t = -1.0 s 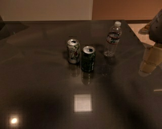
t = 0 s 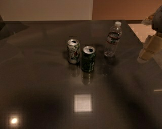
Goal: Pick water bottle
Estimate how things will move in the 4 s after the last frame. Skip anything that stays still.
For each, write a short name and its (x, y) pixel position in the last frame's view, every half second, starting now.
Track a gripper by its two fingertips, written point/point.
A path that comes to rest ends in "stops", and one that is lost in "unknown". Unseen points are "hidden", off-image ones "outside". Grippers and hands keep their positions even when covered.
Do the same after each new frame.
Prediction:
clear plastic water bottle: (113, 40) (113, 40) (113, 40) (113, 40) (113, 40) (113, 40) (112, 41) (114, 39) (117, 37)
robot gripper: (140, 61)/(143, 23) (132, 53)/(138, 20) (124, 49)/(132, 20) (119, 47)/(127, 21) (116, 47)/(124, 22) (113, 45)/(120, 25) (110, 41)/(115, 31) (112, 39)/(117, 30) (115, 36)/(120, 26)

